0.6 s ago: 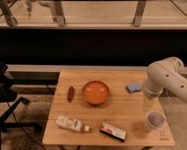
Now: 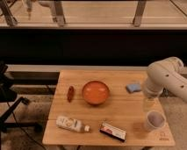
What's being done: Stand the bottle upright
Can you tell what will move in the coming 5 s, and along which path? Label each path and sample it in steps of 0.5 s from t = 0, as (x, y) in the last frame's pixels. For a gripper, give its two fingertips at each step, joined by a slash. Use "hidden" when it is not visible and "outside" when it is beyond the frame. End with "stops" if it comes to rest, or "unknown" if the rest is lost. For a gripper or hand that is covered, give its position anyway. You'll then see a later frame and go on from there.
robot's right gripper: (143, 107)/(137, 86) (143, 107)/(137, 86) (143, 107)/(137, 86) (135, 110)/(127, 84) (131, 111)/(120, 85) (122, 112)/(110, 87) (114, 113)/(102, 87) (106, 115)/(97, 89) (98, 121)/(91, 94) (94, 122)/(88, 96) (91, 125)/(86, 98)

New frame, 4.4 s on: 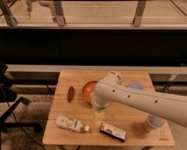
robot's right gripper: (95, 122)/(89, 95) (91, 124)/(87, 97) (89, 126)/(85, 99) (87, 128)/(84, 101) (84, 130)/(82, 104) (82, 131)/(80, 105) (81, 132)/(80, 106) (80, 132)/(79, 106) (80, 132)/(79, 107) (80, 133)/(80, 108) (80, 133)/(80, 109)

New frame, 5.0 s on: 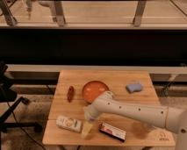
clear plastic bottle with white label: (72, 124) (73, 122) (73, 120) (74, 118) (74, 115) (75, 113) (76, 111) (76, 109) (77, 107) (78, 104) (78, 102)
robot's right gripper: (80, 133)/(80, 109) (80, 133)/(81, 109) (80, 132)/(81, 110) (80, 131)/(81, 111) (80, 130)/(81, 111) (80, 129)/(81, 112) (81, 127)/(81, 115) (82, 120)/(82, 119) (84, 112)/(84, 111) (87, 106)/(87, 105) (89, 101)/(89, 100)

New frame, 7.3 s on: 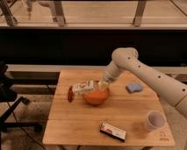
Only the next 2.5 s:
clear plastic bottle with white label: (86, 87) (89, 84) (89, 83) (98, 83) (107, 83) (112, 83)
robot's right gripper: (97, 86)/(97, 84) (100, 83)/(100, 82) (100, 80)/(100, 79) (107, 77)/(107, 76) (118, 76)/(117, 74) (126, 77)/(125, 75)

